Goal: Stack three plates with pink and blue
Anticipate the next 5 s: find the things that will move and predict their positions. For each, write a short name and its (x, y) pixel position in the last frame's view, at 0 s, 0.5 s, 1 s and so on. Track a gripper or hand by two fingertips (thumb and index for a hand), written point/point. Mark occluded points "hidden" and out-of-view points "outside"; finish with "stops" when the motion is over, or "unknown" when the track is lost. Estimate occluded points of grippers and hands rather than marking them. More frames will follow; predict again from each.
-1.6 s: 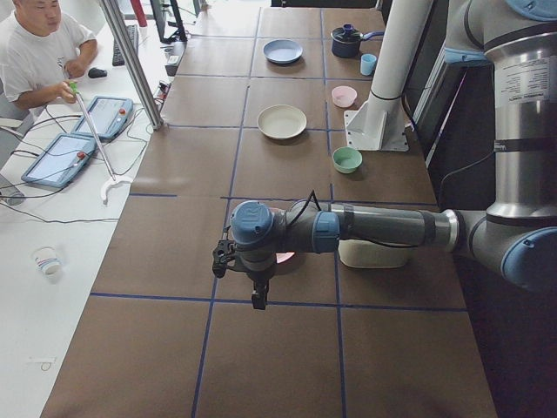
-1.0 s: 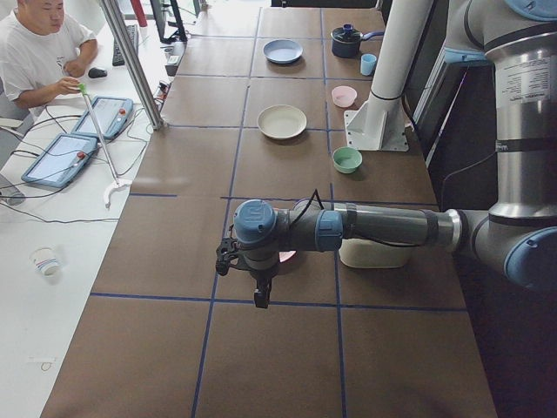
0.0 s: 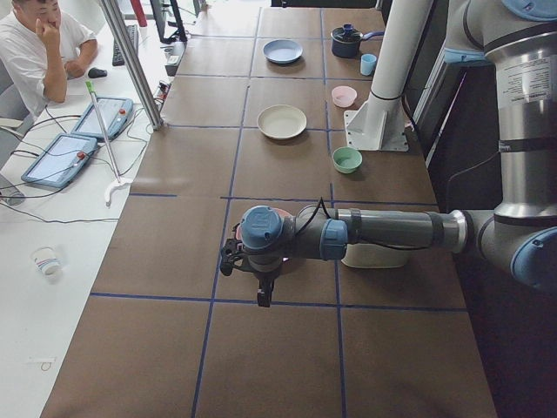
pink plate: (270, 235) (270, 235) (270, 235) (270, 235) (266, 220) (267, 187) (277, 145) (285, 110) (284, 115) (283, 120) (283, 121)
hand on the left: (39, 22)/(46, 24) (51, 26)/(59, 30) (64, 31)/(73, 36) (64, 31)/(73, 37) (64, 30)/(72, 36) (65, 31)/(73, 36) (65, 32)/(73, 36) (66, 32)/(74, 36) (62, 30)/(70, 34) stops
robot's left gripper: (268, 300)/(274, 268) (270, 285)/(275, 257) (275, 279)/(276, 254) (275, 273)/(274, 251) (271, 256)/(271, 250) (259, 214)/(259, 213) (262, 157)/(262, 156) (284, 134)/(284, 133) (284, 133)/(285, 133) (281, 136)/(281, 135) (271, 132)/(273, 120)

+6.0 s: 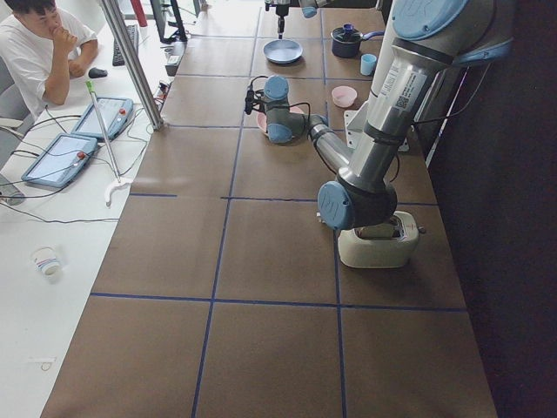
blue plate: (283, 51) (281, 53) (279, 54) (280, 60) (283, 73) (282, 94) (282, 116) stops
hand on the left: (60, 29)/(69, 33) (61, 29)/(69, 33) (61, 29)/(70, 34) (60, 29)/(69, 33) (57, 29)/(65, 30) (57, 29)/(65, 31) (57, 29)/(65, 31) (57, 28)/(64, 30) (56, 28)/(62, 29) (50, 28)/(53, 27) (43, 29)/(42, 24)
robot's left gripper: (270, 130)/(272, 109) (270, 130)/(273, 110) (271, 131)/(273, 111) (271, 131)/(274, 111) (271, 132)/(274, 111) (271, 131)/(274, 110) (271, 131)/(273, 110) (271, 130)/(273, 110) (266, 141)/(268, 121) (245, 179)/(251, 157) (224, 233)/(237, 211)
robot's right gripper: (280, 41)/(279, 36) (277, 46)/(276, 40) (277, 46)/(277, 46) (275, 49)/(275, 49) (281, 68)/(281, 67) (287, 94)/(287, 94) (283, 104)/(283, 104) (280, 104)/(281, 103) (281, 82)/(286, 79) (275, 51)/(279, 46) (278, 21)/(277, 13)

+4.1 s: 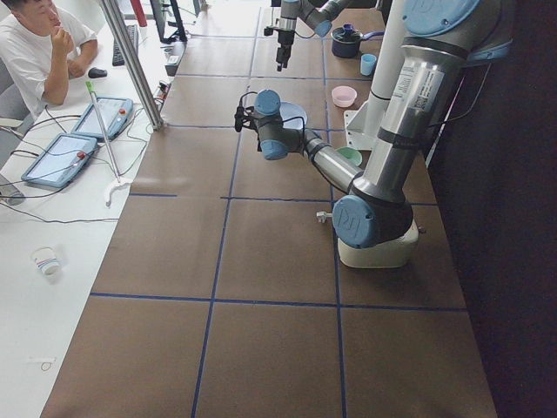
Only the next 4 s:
hand on the left: (56, 28)/(62, 29) (48, 28)/(50, 26) (43, 29)/(42, 25) (43, 30)/(41, 25) (44, 30)/(40, 26) (44, 30)/(40, 26) (44, 30)/(40, 26) (42, 30)/(36, 27) (38, 30)/(30, 28)
robot's left gripper: (260, 150)/(263, 129) (238, 193)/(245, 172) (222, 248)/(237, 226) (234, 285)/(249, 259) (244, 289)/(257, 261) (248, 291)/(260, 264) (250, 288)/(262, 259) stops
robot's right gripper: (278, 72)/(284, 69) (275, 42)/(278, 37) (280, 15)/(278, 6) (287, 7)/outside (289, 7)/(285, 0) (289, 7)/(285, 1) stops

